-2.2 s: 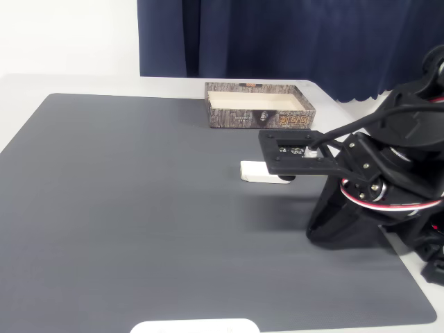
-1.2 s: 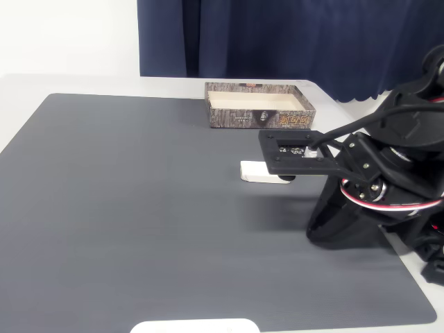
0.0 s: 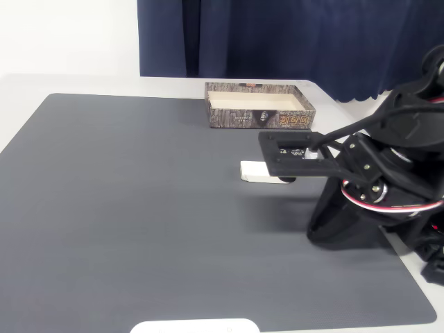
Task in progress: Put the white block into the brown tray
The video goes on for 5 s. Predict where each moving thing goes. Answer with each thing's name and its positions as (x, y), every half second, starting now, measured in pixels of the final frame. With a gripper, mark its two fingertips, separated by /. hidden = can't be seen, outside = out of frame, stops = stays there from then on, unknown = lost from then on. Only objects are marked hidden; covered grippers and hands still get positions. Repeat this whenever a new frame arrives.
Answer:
gripper: (320, 238)/(320, 239) (319, 209)/(319, 209) (285, 162)/(285, 162) (274, 152)/(274, 152) (271, 154)/(271, 154) (267, 149)/(271, 161) (266, 149)/(275, 167) (271, 154)/(279, 174) (274, 155)/(282, 175) (273, 154)/(280, 173) (265, 159)/(273, 179)

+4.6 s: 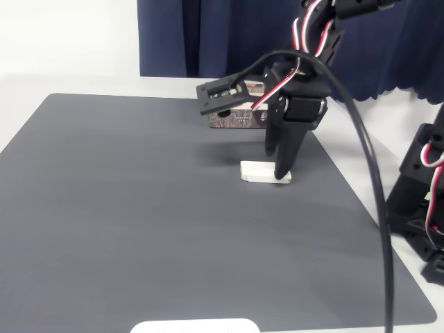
white block: (266, 172) (266, 172) (266, 172) (266, 172) (266, 172) (265, 172) (260, 152) (261, 118) (267, 90) (265, 92) (263, 93)
gripper: (270, 156)/(278, 175) (265, 160)/(274, 179) (261, 162)/(269, 182) (261, 164)/(271, 184) (262, 165)/(270, 181) (264, 169)/(270, 179) (257, 154)/(261, 164) (247, 103)/(248, 112) (272, 87)/(269, 94) (267, 80)/(263, 85) (264, 87)/(260, 93)

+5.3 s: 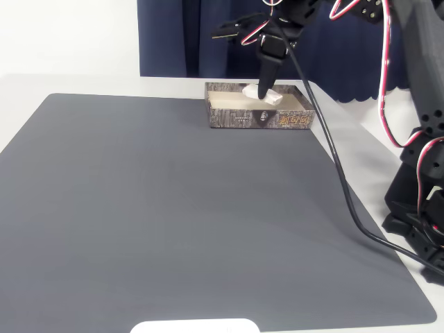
white block: (262, 94) (265, 93) (261, 99) (250, 105) stops
gripper: (267, 92)/(263, 97) (270, 89)/(271, 95) (262, 94)/(265, 100) (251, 97)/(254, 104) (248, 98)/(252, 109) (248, 97)/(253, 113) (258, 97)/(258, 97) (271, 112)/(271, 112) (305, 188)/(305, 188) (311, 231)/(311, 231) (297, 242)/(297, 242)

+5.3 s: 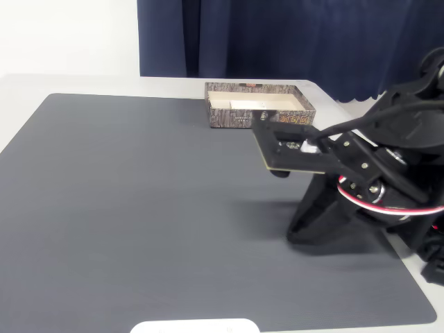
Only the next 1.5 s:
gripper: (294, 238)/(294, 238) (316, 243)/(316, 243) (321, 244)/(321, 244) (320, 243)/(320, 243)

